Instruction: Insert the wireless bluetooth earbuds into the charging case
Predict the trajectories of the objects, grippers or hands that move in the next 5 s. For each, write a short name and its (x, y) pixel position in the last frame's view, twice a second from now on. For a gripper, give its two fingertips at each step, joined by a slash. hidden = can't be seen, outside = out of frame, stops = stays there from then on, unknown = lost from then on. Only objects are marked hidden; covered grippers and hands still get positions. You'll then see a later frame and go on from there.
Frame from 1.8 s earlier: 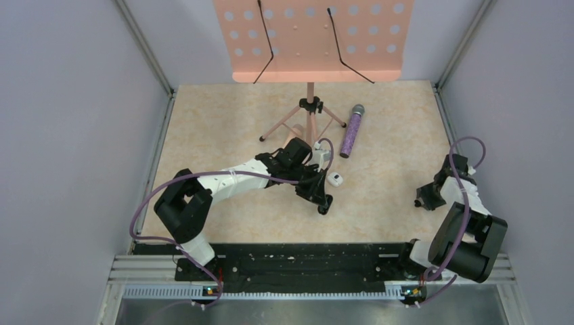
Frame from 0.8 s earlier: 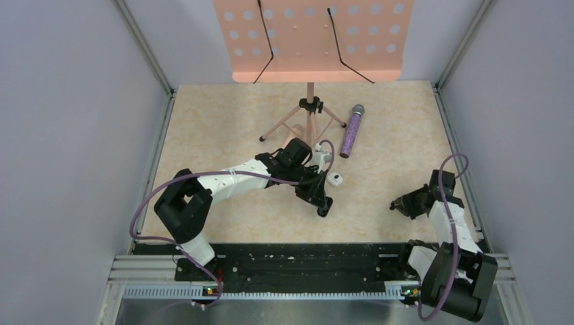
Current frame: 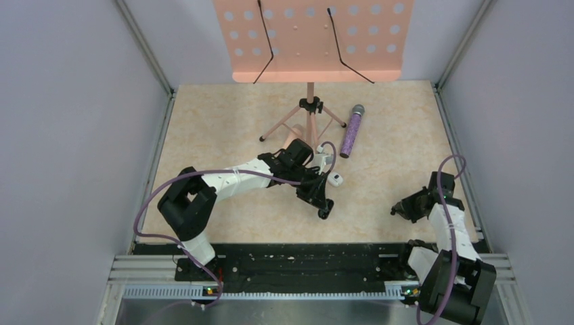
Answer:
black charging case: (326, 209) (326, 209) (326, 209) (326, 209) (331, 207) (341, 200) (347, 191) (352, 184) (358, 181) stops
black earbud: (393, 212) (394, 213) (394, 213) (393, 213) (394, 200) (391, 183) (377, 184) (368, 187) (363, 189) (362, 184) (362, 182)
robot's left gripper: (324, 208)/(327, 210) (324, 208)/(327, 210) (324, 209)/(327, 210) (324, 209)/(326, 211) (326, 207)/(328, 209) (342, 201)/(345, 201) (346, 191)/(349, 191) (349, 185)/(352, 185) (354, 180)/(357, 179) stops
robot's right gripper: (395, 208)/(396, 210) (395, 209)/(397, 212) (394, 208)/(397, 213) (395, 209)/(396, 210) (397, 204)/(397, 204) (396, 173)/(396, 173) (378, 176)/(378, 176) (369, 184)/(369, 184) (364, 185)/(364, 185) (364, 181)/(364, 181) (364, 177)/(364, 178)

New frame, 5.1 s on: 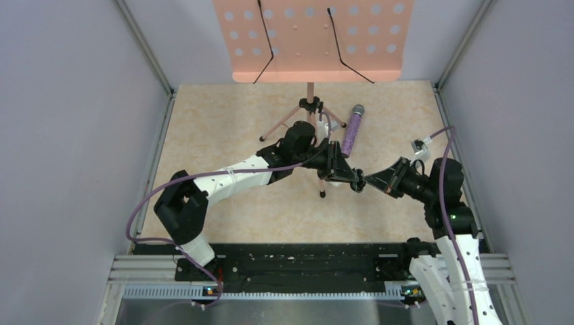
black charging case: (358, 180) (356, 181) (349, 186) (342, 191) stops
black earbud: (362, 181) (367, 184) (368, 193) (366, 204) (365, 207) (365, 208) (362, 218) stops
robot's left gripper: (355, 180)/(358, 179) (353, 181)/(356, 180) (341, 188)/(344, 188) (337, 193)/(340, 192) stops
robot's right gripper: (364, 178)/(364, 178) (370, 178)/(370, 178) (379, 198)/(379, 199) (369, 196)/(375, 209) (371, 191)/(375, 194) (363, 198)/(370, 203) (358, 207)/(365, 212) (360, 209)/(367, 214) (353, 217)/(361, 219) stops

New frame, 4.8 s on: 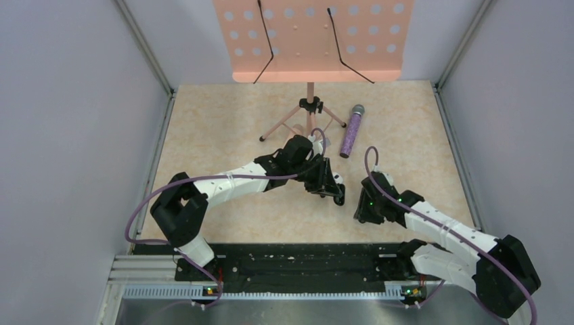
black earbud: (362, 220) (359, 215) (356, 211) (361, 201) (367, 197) (368, 200) (366, 207) (368, 209) (375, 207) (378, 203) (369, 197)
robot's right gripper: (355, 216)/(362, 218) (355, 215)/(362, 216) (357, 211)/(358, 211) (368, 198)/(369, 199) (365, 190)/(369, 195) (363, 196)/(368, 200) (366, 196)/(375, 204) (346, 197)/(352, 206) (359, 196)/(366, 204) (374, 197)/(383, 204) (365, 191)/(367, 194)

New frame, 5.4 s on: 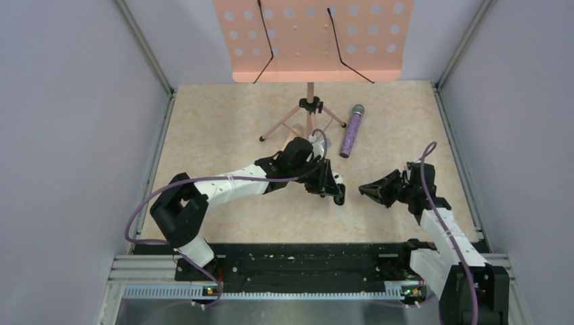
black charging case: (339, 194) (346, 194) (354, 197) (349, 198) (342, 198) (340, 197) (338, 197) (345, 197) (353, 196) stops
robot's left gripper: (337, 195)/(341, 195) (347, 194)/(350, 194) (354, 196)/(357, 196) (345, 199)/(349, 199) (339, 198)/(343, 198) (336, 195)/(339, 196) (337, 197)/(341, 198) (343, 200)/(347, 200) (352, 196)/(355, 196) stops
robot's right gripper: (361, 188)/(361, 189) (360, 186)/(360, 188) (358, 183)/(358, 190) (357, 188)/(356, 195) (356, 193)/(356, 200) (367, 193)/(370, 197) (349, 191)/(358, 198) (351, 172)/(360, 181) (350, 174)/(358, 184) (353, 178)/(360, 188) (349, 176)/(358, 191)

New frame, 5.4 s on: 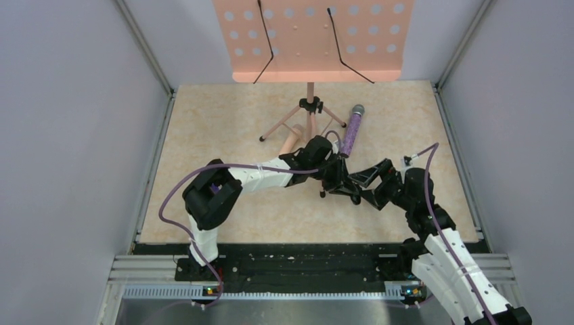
black charging case: (355, 194) (351, 194) (344, 194) (338, 201) (339, 205) (342, 208) (342, 207) (344, 202) (347, 197) (355, 188) (359, 185)
black earbud: hidden hidden (379, 202) (379, 202) (379, 201) (378, 199) (376, 198) (372, 192) (369, 188) (368, 191) (366, 193)
robot's left gripper: (354, 194)/(357, 192) (351, 190)/(355, 189) (342, 193)/(346, 192) (335, 202)/(338, 201) (337, 207)/(340, 208) (339, 208)/(343, 208) (340, 207)/(344, 208) (340, 205)/(344, 206) (345, 197)/(348, 199) (357, 181)/(360, 183) (358, 185)/(361, 186)
robot's right gripper: (349, 176)/(358, 191) (348, 178)/(358, 193) (370, 184)/(382, 194) (385, 204)/(388, 207) (382, 204)/(386, 207) (381, 197)/(384, 200) (379, 197)/(380, 197) (374, 189)/(374, 190) (373, 187)/(374, 188) (372, 191)/(372, 191) (368, 190)/(368, 190)

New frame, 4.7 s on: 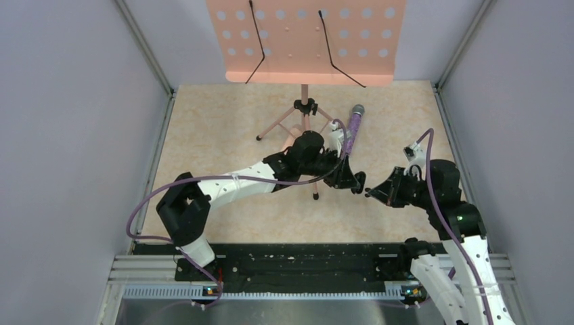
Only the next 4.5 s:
black charging case: (359, 183) (359, 185) (359, 186) (359, 185) (360, 185) (360, 186) (359, 189) (356, 193) (361, 190) (365, 196)
robot's left gripper: (356, 183)/(359, 185) (358, 186)/(361, 187) (358, 186)/(361, 187) (358, 186)/(361, 186) (358, 185)/(361, 186) (358, 186)/(361, 186) (358, 187)/(362, 188) (354, 192)/(357, 192) (360, 190)/(361, 191) (365, 192)/(367, 191)
robot's right gripper: (370, 191)/(370, 191) (367, 190)/(367, 190) (365, 189)/(365, 189) (364, 190)/(365, 190) (363, 190)/(364, 190) (360, 188)/(370, 191) (365, 187)/(378, 188) (371, 186)/(379, 190) (357, 190)/(361, 196) (382, 189)/(393, 203)

